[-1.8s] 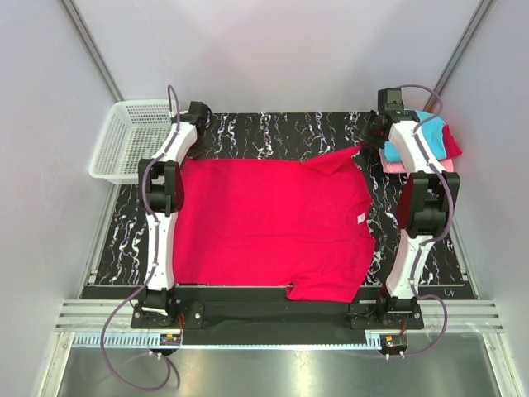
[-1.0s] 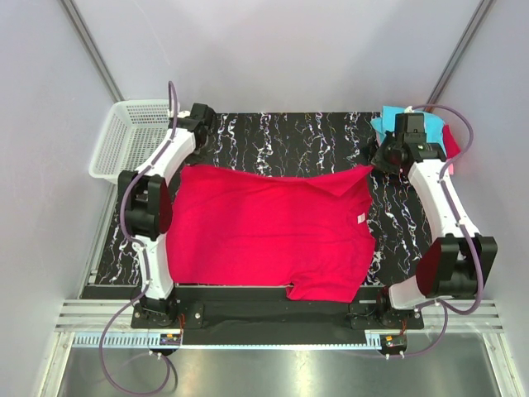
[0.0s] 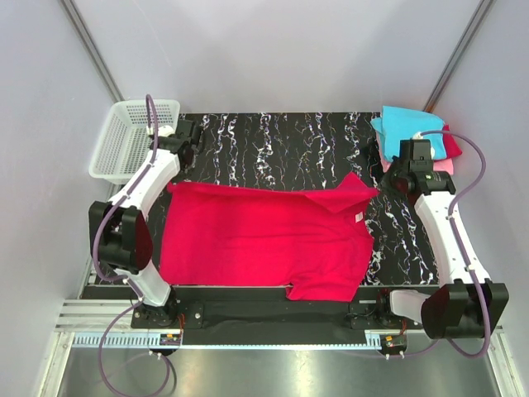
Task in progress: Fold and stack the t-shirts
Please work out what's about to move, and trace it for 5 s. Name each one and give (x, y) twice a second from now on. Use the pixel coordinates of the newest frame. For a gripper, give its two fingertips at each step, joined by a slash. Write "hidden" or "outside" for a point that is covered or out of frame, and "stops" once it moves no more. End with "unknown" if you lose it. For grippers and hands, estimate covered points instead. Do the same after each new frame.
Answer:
robot's left gripper: (175, 180)/(175, 180) (174, 202)/(176, 201) (172, 209)/(193, 199) (199, 204)/(220, 196) (202, 203)/(222, 196) (201, 204)/(222, 197) (202, 205)/(223, 199) (201, 204)/(222, 197) (201, 201)/(221, 195) (200, 203)/(221, 197) (202, 208)/(222, 202)
robot's right gripper: (382, 189)/(382, 189) (378, 207)/(379, 208) (369, 205)/(379, 211) (355, 185)/(363, 189) (348, 177)/(356, 181) (348, 184)/(348, 184) (361, 188)/(361, 188) (364, 192)/(364, 192) (369, 201)/(379, 204) (342, 199)/(350, 201) (337, 220)/(349, 222)

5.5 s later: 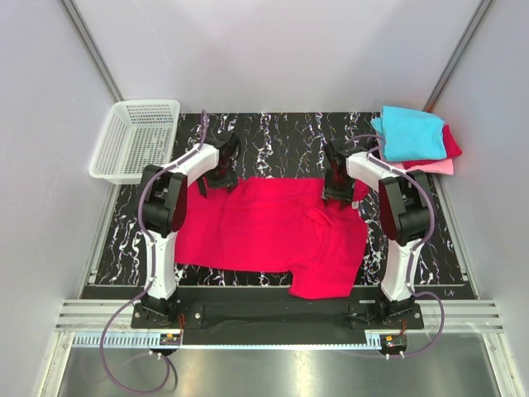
red t-shirt: (275, 228) (283, 203) (284, 196) stops
robot's left gripper: (206, 197)/(227, 192) (209, 173)/(230, 165) (203, 165)/(223, 157) (199, 162)/(221, 151) (210, 190)/(233, 181) (213, 192)/(236, 183) (213, 193)/(236, 184) (214, 194)/(236, 185) (214, 194)/(237, 186) (215, 194)/(237, 186) (211, 201)/(233, 191)
robot's right gripper: (328, 205)/(341, 208) (347, 178)/(358, 182) (352, 169)/(362, 173) (350, 173)/(359, 176) (332, 187)/(339, 189) (330, 190)/(336, 191) (333, 184)/(333, 184) (334, 185)/(334, 185) (329, 190)/(329, 190) (318, 196)/(323, 197) (337, 202)/(341, 203)

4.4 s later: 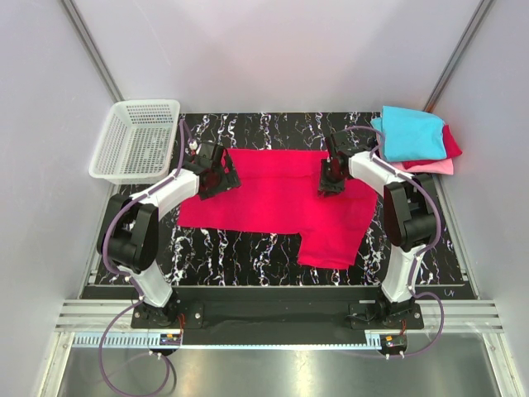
robot's left gripper: (215, 194)/(237, 186) (214, 197)/(236, 188) (200, 227)/(222, 214) (180, 237)/(195, 223) (171, 237)/(180, 226) (175, 228)/(183, 218) (177, 228)/(185, 218) (180, 222)/(187, 213) (183, 219)/(183, 219) stops
robot's right gripper: (319, 195)/(323, 196) (332, 199)/(336, 200) (346, 242)/(350, 244) (346, 255)/(350, 258) (346, 256)/(350, 259) (346, 258)/(351, 261) stops

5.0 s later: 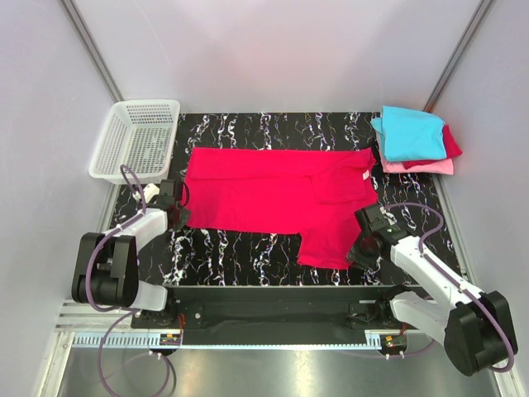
robot's right gripper: (348, 262)/(351, 264) (343, 269)/(346, 271) (347, 262)/(352, 264) (345, 262)/(352, 265) (346, 261)/(346, 261) (344, 251)/(344, 251) (348, 243)/(348, 243) (351, 239)/(351, 239) (332, 224)/(332, 224) (323, 206)/(329, 207) (331, 215)/(336, 215)

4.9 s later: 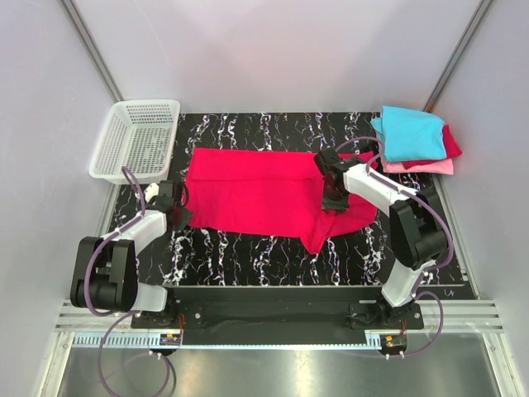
robot's right gripper: (329, 213)/(335, 214) (331, 222)/(337, 222) (329, 219)/(334, 220) (331, 217)/(335, 218) (332, 215)/(336, 215) (330, 213)/(330, 213) (337, 200)/(337, 200) (358, 206)/(358, 206) (374, 225)/(374, 225) (386, 235)/(386, 235) (386, 220)/(386, 220)

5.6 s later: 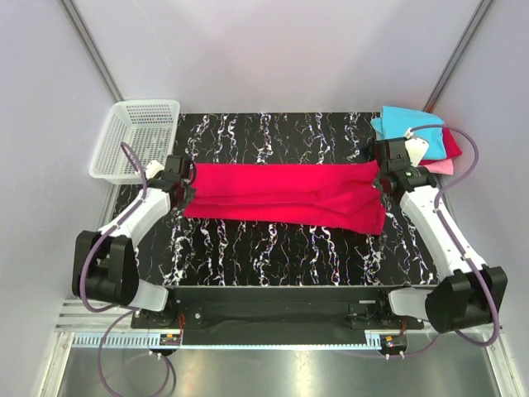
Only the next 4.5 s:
robot's left gripper: (187, 200)/(187, 200) (189, 196)/(189, 196) (186, 187)/(196, 175) (189, 185)/(201, 171) (205, 198)/(219, 186) stops
robot's right gripper: (387, 185)/(387, 185) (384, 174)/(384, 174) (369, 160)/(381, 165) (364, 167)/(375, 172) (343, 194)/(351, 198) (336, 193)/(342, 197) (337, 195)/(339, 197) (338, 183)/(338, 183) (325, 161)/(331, 165) (325, 163)/(334, 168)

